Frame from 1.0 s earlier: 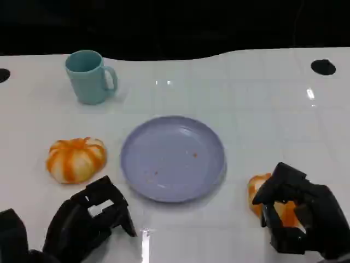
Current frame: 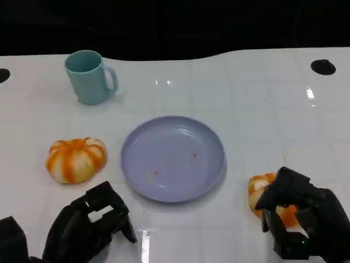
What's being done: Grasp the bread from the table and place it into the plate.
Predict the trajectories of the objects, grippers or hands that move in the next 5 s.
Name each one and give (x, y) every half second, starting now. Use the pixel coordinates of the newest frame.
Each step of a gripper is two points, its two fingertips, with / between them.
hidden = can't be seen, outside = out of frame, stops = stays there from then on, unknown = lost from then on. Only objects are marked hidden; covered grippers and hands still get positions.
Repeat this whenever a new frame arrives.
orange-striped bread bun: (276, 200) (276, 200) (276, 200) (276, 200) (276, 200) (276, 199) (275, 199) (273, 184) (246, 159) (222, 153) (202, 159)
left gripper: (125, 212)/(135, 242) (127, 212)/(137, 242) (129, 212)/(138, 242) (129, 212)/(139, 242) (130, 213)/(140, 243) (130, 214)/(140, 243) (131, 214)/(141, 244) stops
right gripper: (267, 210)/(256, 208) (260, 215)/(240, 182) (264, 226)/(238, 164) (276, 229)/(242, 164) (278, 228)/(245, 168) (276, 226)/(249, 179) (273, 223)/(255, 193) (271, 209)/(259, 187) (242, 184)/(232, 163) (220, 175)/(208, 152) (204, 174)/(186, 150)

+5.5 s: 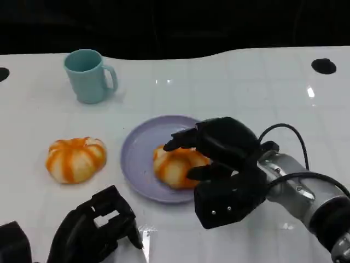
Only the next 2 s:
right gripper: (187, 174)/(164, 148) (179, 171)/(154, 127) (217, 191)/(190, 138) (241, 204)/(224, 187) (257, 213)/(243, 211)

